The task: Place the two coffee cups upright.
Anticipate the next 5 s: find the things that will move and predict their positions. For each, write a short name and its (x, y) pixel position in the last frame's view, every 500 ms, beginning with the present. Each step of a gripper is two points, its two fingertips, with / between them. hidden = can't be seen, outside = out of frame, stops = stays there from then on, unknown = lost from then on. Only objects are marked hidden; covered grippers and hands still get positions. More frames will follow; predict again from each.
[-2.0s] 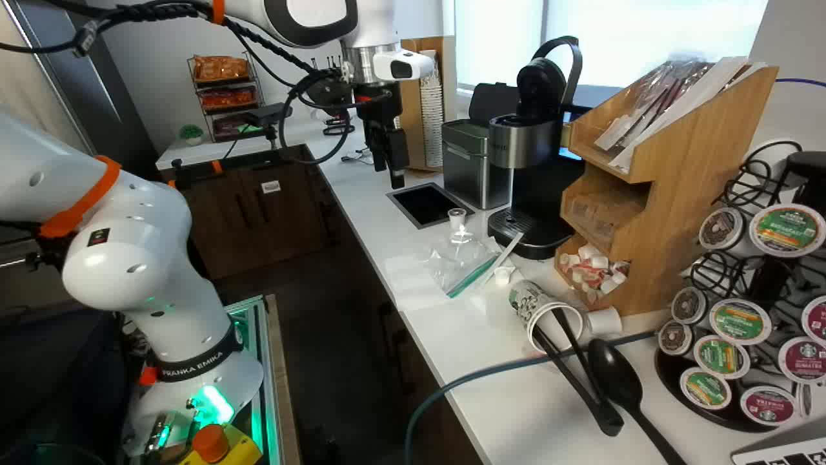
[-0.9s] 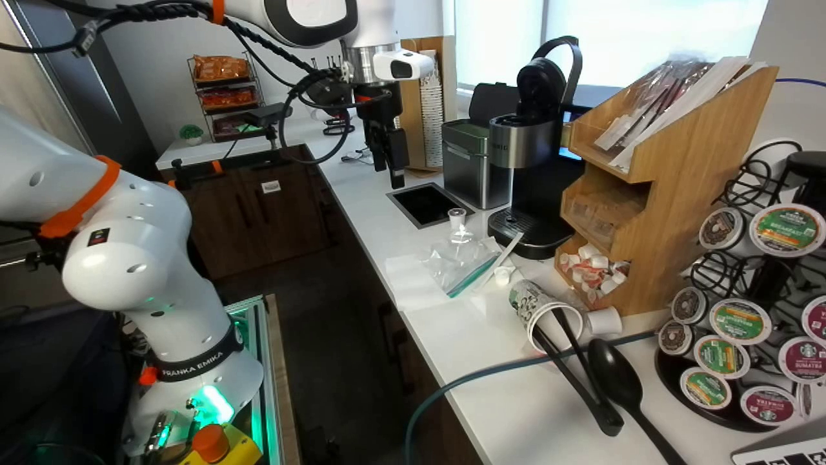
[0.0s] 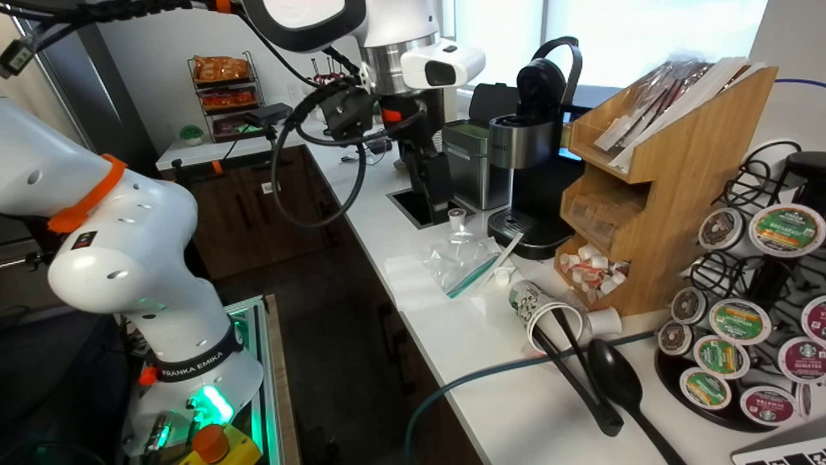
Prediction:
patterned paper coffee cup: (545, 315) (545, 315) (545, 315) (545, 315) (545, 315) (542, 314) (537, 307) (541, 291) (546, 275) (541, 269) (524, 276)
black plastic tongs: (576, 369) (576, 369) (576, 369) (576, 369) (576, 369) (571, 366) (563, 348) (568, 308) (574, 267) (568, 246) (548, 248)
gripper: (439, 221)/(419, 194) (483, 274)/(462, 221) (510, 279)/(487, 226) (569, 314)/(537, 261) (577, 325)/(545, 277) (547, 332)/(521, 285) (533, 301)/(522, 279) (535, 280)/(533, 276) (541, 265)/(537, 263) (512, 262)/(509, 261) (498, 266)/(494, 265)

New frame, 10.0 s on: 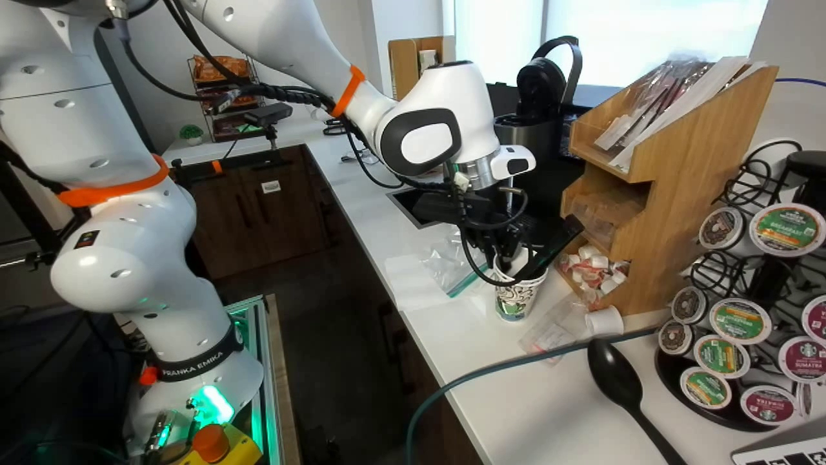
black plastic tongs: (541, 260) (539, 255) (536, 249) (533, 243) (538, 249) (548, 255) (554, 257) (529, 240) (528, 236) stops
gripper: (506, 270)/(494, 267) (518, 262)/(485, 255) (501, 265)/(490, 263) (497, 265)/(494, 264) (503, 266)/(489, 264) (515, 263)/(478, 258) (510, 264)/(484, 260) (500, 264)/(497, 264) (508, 265)/(505, 265) (503, 257)/(501, 257) (498, 258)/(496, 258)

